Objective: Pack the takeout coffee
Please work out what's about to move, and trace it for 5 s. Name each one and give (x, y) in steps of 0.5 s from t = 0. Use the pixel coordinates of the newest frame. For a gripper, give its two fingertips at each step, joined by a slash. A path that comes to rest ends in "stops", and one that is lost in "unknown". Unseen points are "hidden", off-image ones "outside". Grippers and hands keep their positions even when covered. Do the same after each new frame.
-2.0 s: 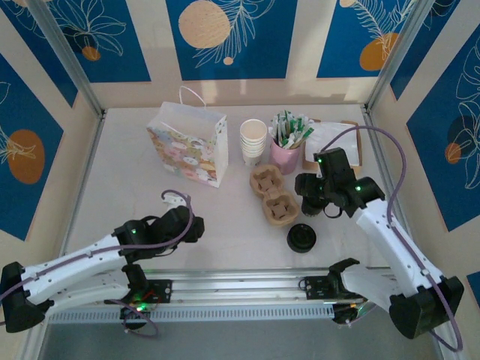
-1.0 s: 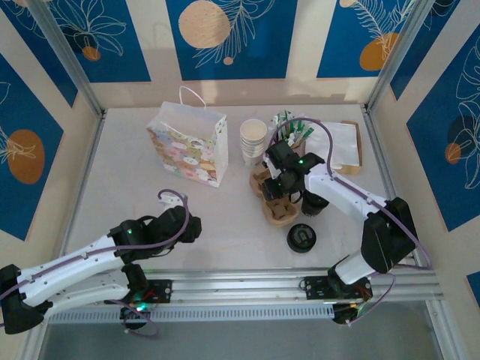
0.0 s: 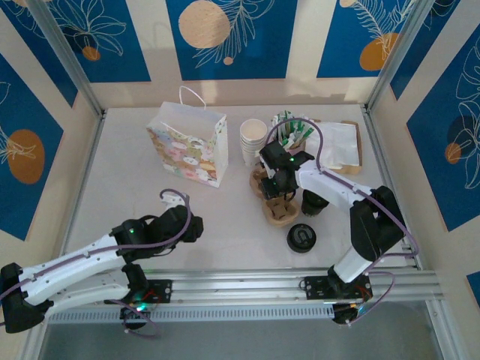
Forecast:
patterned paper gift bag: (191, 142) (191, 142) (191, 142) (191, 142) (191, 142) (191, 142) (191, 142) (190, 143) (196, 151) (202, 164) (202, 179)
brown pulp cup carrier: (274, 194) (274, 191) (275, 188) (276, 184) (277, 184) (279, 185) (279, 189) (279, 191) (281, 188) (283, 183) (284, 176)
robot's left gripper: (187, 222)/(199, 222) (187, 223)/(200, 222) (187, 223)/(199, 223) (173, 197)/(194, 197) (168, 162)/(194, 153) (176, 154)/(197, 141) (179, 143)/(192, 133) (187, 140)/(190, 137) (186, 140)/(186, 140) (203, 158)/(203, 158) (197, 181)/(198, 181)
robot's right gripper: (268, 193)/(279, 189) (269, 193)/(278, 189) (270, 187)/(278, 184) (271, 182)/(280, 179) (274, 183)/(282, 180) (276, 184)/(284, 181) (274, 189)/(283, 186) (275, 190)/(284, 186) (276, 189)/(285, 186) (280, 183)/(288, 180) (289, 171)/(297, 168)

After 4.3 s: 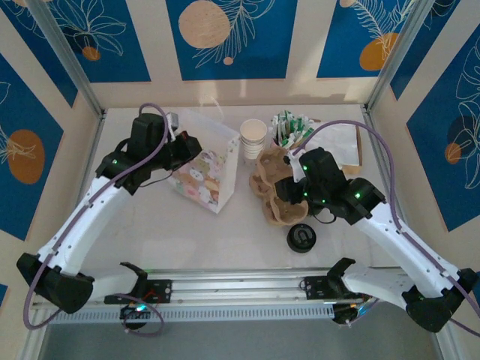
patterned paper gift bag: (203, 158) (202, 173) (201, 186) (198, 187) (195, 188) (194, 188) (197, 188) (206, 196) (216, 204) (223, 206) (227, 208)
brown pulp cup carrier: (282, 186) (284, 179) (283, 173) (272, 174) (261, 175) (248, 179) (233, 179) (220, 177) (216, 175) (213, 173) (209, 170)
robot's left gripper: (200, 146)/(200, 146) (200, 177)/(201, 177) (184, 189)/(193, 184) (146, 177)/(172, 176) (137, 145)/(158, 140) (141, 161)/(150, 153) (156, 171)/(165, 163) (172, 182)/(181, 174) (188, 182)/(198, 175) (203, 177)/(213, 172) (185, 171)/(206, 165)
robot's right gripper: (278, 185)/(287, 182) (287, 175)/(295, 172) (275, 175)/(283, 171) (255, 174)/(263, 169) (255, 176)/(263, 171) (247, 183)/(255, 177) (230, 187)/(237, 180) (224, 182)/(231, 174) (219, 181)/(226, 172) (222, 177)/(229, 169) (212, 174)/(219, 167)

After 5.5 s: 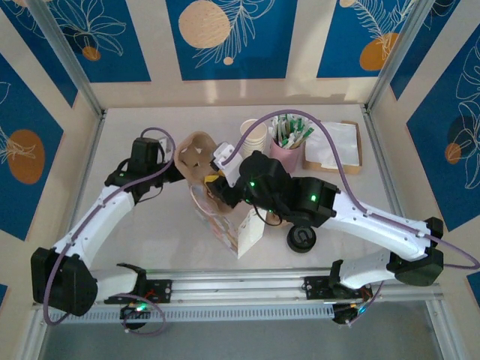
brown pulp cup carrier: (204, 173) (201, 175) (198, 176) (196, 177) (201, 173) (196, 176) (209, 171) (215, 176) (217, 179) (219, 185) (219, 190)
robot's left gripper: (172, 171)/(195, 164) (170, 171)/(193, 164) (169, 173)/(192, 166) (166, 170)/(189, 163) (163, 171)/(187, 163) (160, 170)/(185, 164) (155, 163)/(182, 160) (169, 164)/(191, 165) (178, 170)/(197, 172) (179, 175)/(198, 177) (174, 174)/(195, 174)
robot's right gripper: (209, 178)/(215, 171) (204, 176)/(211, 167) (205, 171)/(211, 164) (201, 181)/(206, 174) (208, 178)/(214, 170) (199, 179)/(204, 172) (211, 176)/(216, 169) (215, 180)/(220, 174) (218, 183)/(223, 177) (220, 187)/(225, 181) (220, 192)/(225, 186)

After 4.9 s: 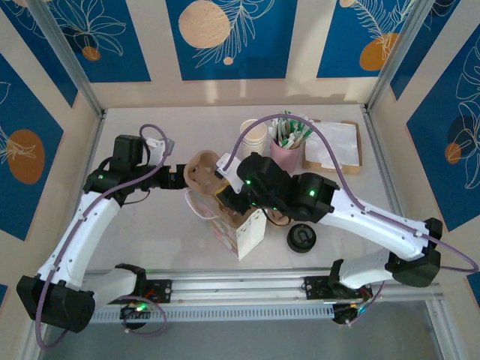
brown pulp cup carrier: (219, 190) (221, 191) (222, 192) (225, 196) (227, 198) (227, 198) (227, 198) (228, 199) (231, 201) stops
robot's left gripper: (175, 174)/(195, 174) (170, 173)/(191, 171) (167, 172)/(188, 170) (165, 171)/(186, 168) (164, 171)/(186, 169) (171, 180)/(190, 180) stops
robot's right gripper: (220, 192)/(225, 186) (223, 192)/(228, 186) (224, 194)/(229, 189) (225, 197)/(230, 192) (228, 199)/(232, 194) (227, 197)/(232, 192) (227, 198)/(232, 193) (230, 199)/(235, 194) (232, 200)/(237, 196) stops

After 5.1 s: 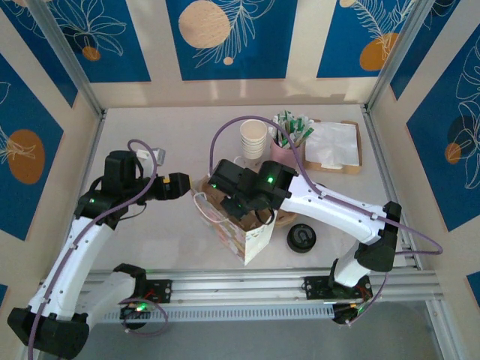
brown pulp cup carrier: (233, 204) (234, 205) (235, 206) (237, 207) (239, 210) stops
robot's left gripper: (172, 182)/(190, 181) (172, 182)/(191, 181) (173, 182)/(191, 181) (174, 183)/(192, 182) (174, 183)/(192, 182) (174, 183)/(192, 182) (174, 184)/(192, 183) (175, 181)/(193, 179) (172, 178)/(190, 176) (166, 179)/(185, 177) (162, 179)/(183, 177)
robot's right gripper: (233, 204)/(238, 200) (235, 205)/(240, 201) (237, 206)/(241, 202) (239, 207)/(243, 203) (245, 214)/(250, 210) (245, 214)/(249, 210) (235, 208)/(240, 203) (232, 207)/(238, 202) (232, 205)/(238, 200) (232, 202)/(238, 197) (233, 192)/(235, 190)

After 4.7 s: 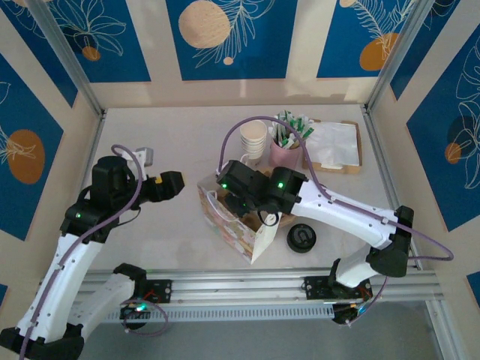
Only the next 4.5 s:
brown pulp cup carrier: (240, 210) (241, 211) (241, 212) (241, 213) (241, 215) (240, 218) stops
robot's left gripper: (164, 180)/(183, 177) (163, 179)/(183, 177) (170, 179)/(190, 178) (183, 182)/(202, 183) (186, 182)/(205, 184) (187, 183)/(203, 185) (188, 183)/(204, 185) (186, 182)/(202, 184) (185, 180)/(201, 182) (178, 175)/(199, 177)
robot's right gripper: (233, 200)/(239, 195) (232, 191)/(233, 190) (231, 198)/(231, 197) (232, 201)/(233, 200) (234, 200)/(234, 199) (233, 214)/(234, 213) (231, 214)/(232, 213) (228, 207)/(234, 203) (217, 197)/(230, 188) (208, 185)/(227, 173)

